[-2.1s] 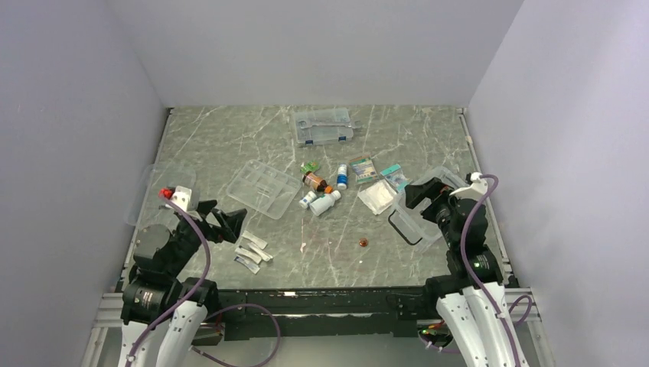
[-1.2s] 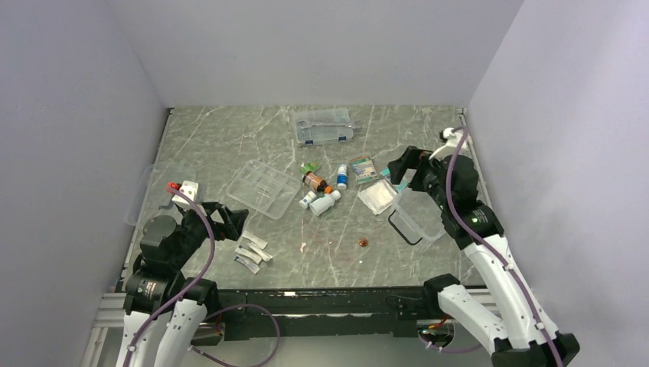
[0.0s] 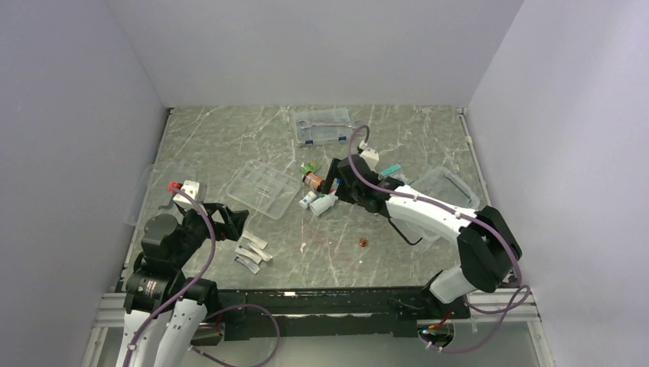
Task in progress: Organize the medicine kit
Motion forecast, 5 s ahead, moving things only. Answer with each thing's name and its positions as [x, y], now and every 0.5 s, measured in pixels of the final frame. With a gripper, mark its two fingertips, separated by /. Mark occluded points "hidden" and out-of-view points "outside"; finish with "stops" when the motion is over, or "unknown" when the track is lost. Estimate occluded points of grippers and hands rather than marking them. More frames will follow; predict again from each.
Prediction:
clear box with black handle: [433, 207] [433, 207] [433, 207] [433, 207] [433, 207] [433, 207] [433, 207] [433, 207] [433, 207] [431, 208] [417, 216]
robot's right gripper: [324, 186]/[350, 194] [318, 197]/[340, 212] [316, 195]/[332, 211] [318, 201]/[326, 209] [324, 203]/[333, 211] [326, 197]/[337, 200] [366, 183]/[380, 184] [412, 196]/[427, 198] [427, 203]/[441, 206] [413, 213]/[426, 215] [397, 226]/[410, 229]

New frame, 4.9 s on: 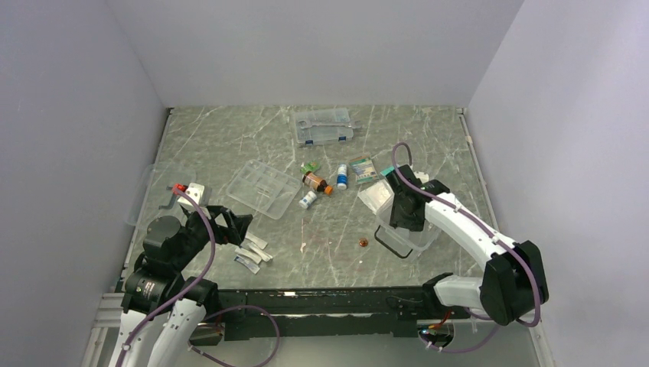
robot's right gripper: [398, 225]/[411, 228] [395, 228]/[407, 231] [391, 228]/[402, 233] [391, 213]/[409, 224] [397, 184]/[416, 195] [365, 166]/[386, 171] [325, 165]/[346, 164] [307, 178]/[328, 167] [304, 184]/[320, 170] [306, 189]/[319, 178] [311, 187]/[319, 180]

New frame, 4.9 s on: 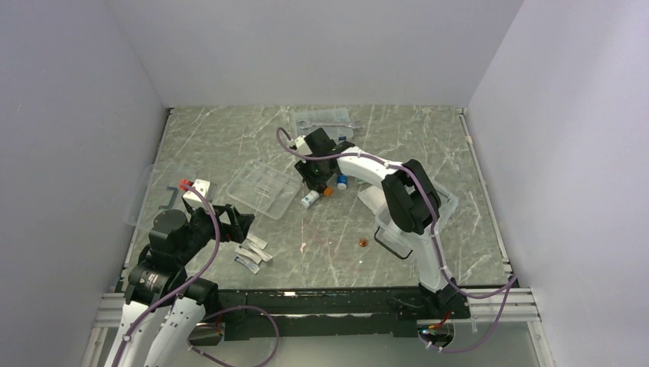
brown bottle with orange cap: [316, 182] [322, 162] [350, 162] [403, 190] [423, 210] [425, 224] stops
small white bandage roll: [310, 199] [311, 175] [333, 170] [382, 192] [404, 208] [407, 219] [401, 223] stops
robot's right gripper: [310, 187]/[318, 180] [313, 162]/[323, 155] [340, 155]/[353, 149] [399, 181]/[414, 180] [421, 202]/[434, 207] [423, 215]/[435, 221] [414, 222]/[425, 229] [414, 214]/[431, 226] [413, 202]/[433, 209] [396, 200]/[414, 203] [383, 163]/[401, 165]

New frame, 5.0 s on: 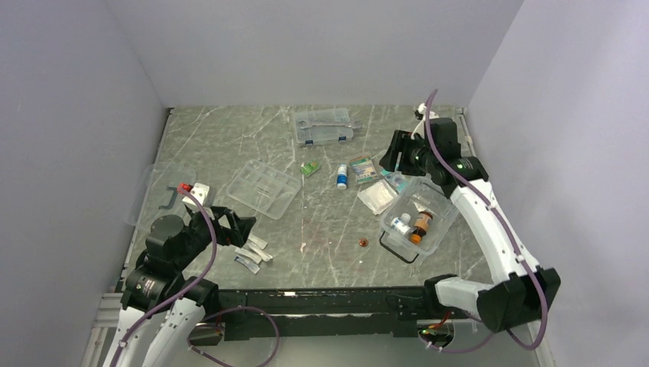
green-edged plaster packet: [364, 170] [364, 170] [364, 170] [364, 172] [364, 166] [375, 144] [399, 161] [412, 180] [420, 195] [420, 203] [417, 210]
robot's right gripper: [381, 162]/[399, 165] [368, 153]/[385, 156] [361, 160]/[375, 163] [363, 167]/[370, 169] [363, 163]/[363, 163] [380, 137]/[380, 137] [412, 160]/[412, 160] [424, 185]/[424, 185] [426, 192]/[426, 192] [419, 193]/[420, 193] [416, 202]/[417, 202]

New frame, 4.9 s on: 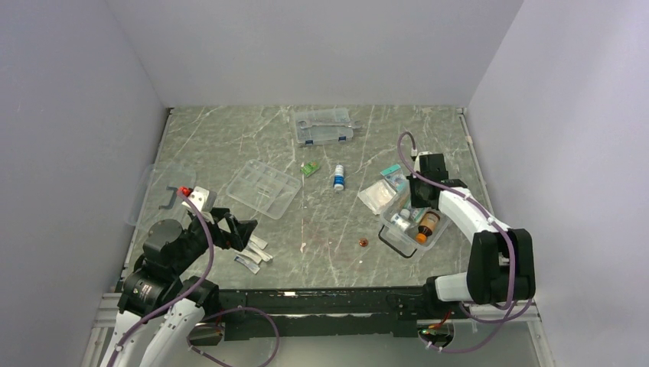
teal-topped clear packet: [394, 177] [394, 177] [394, 177] [394, 177] [394, 177] [394, 177] [394, 177] [397, 177] [399, 176] [383, 168] [374, 161]
robot's right gripper: [416, 202]/[416, 202] [418, 186]/[439, 186] [425, 155]/[455, 159] [394, 142]/[423, 141] [370, 150]/[394, 148] [370, 163]/[390, 160] [377, 170]/[397, 167] [381, 175]/[396, 172] [391, 174]/[391, 174] [383, 157]/[384, 157] [371, 142]/[371, 142]

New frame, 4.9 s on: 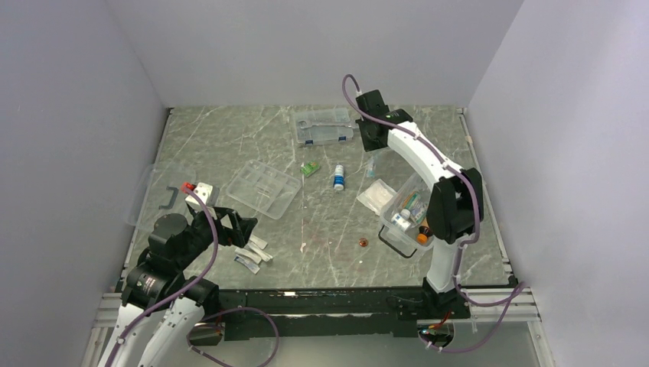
large white bottle: [399, 222] [399, 222] [399, 222] [399, 222] [399, 222] [399, 222] [399, 222] [399, 222] [401, 221] [415, 215] [415, 203]
brown bottle with orange cap: [428, 226] [428, 226] [428, 226] [429, 227] [429, 228] [430, 229] [430, 228] [430, 228] [431, 225] [441, 215] [438, 200]
small white bandage roll: [401, 222] [401, 222] [401, 222] [404, 225] [407, 228] [411, 230] [411, 230] [411, 230] [413, 227] [427, 220] [428, 205]
green-edged plaster packet: [416, 207] [416, 207] [416, 207] hidden hidden hidden [417, 212] [417, 212] [418, 210] [426, 202] [422, 189]
teal-topped clear packet: [371, 163] [383, 154] [408, 187] [417, 205] [423, 221] [427, 234] [427, 235] [427, 235] [432, 233] [448, 221] [447, 204]
clear box with black handle: [420, 213] [420, 213] [420, 213] [420, 213] [420, 213] [420, 213] [420, 213] [420, 213] [423, 212] [433, 206] [431, 193]
robot's right gripper: [374, 147]/[374, 147] [381, 130]/[382, 129] [414, 160]/[414, 160] [423, 192]/[424, 192] [425, 202]/[425, 202] [416, 198]/[433, 199] [399, 189]/[421, 191] [392, 187]/[413, 194] [400, 186]/[406, 189] [414, 183]/[415, 183] [409, 175]/[410, 175]

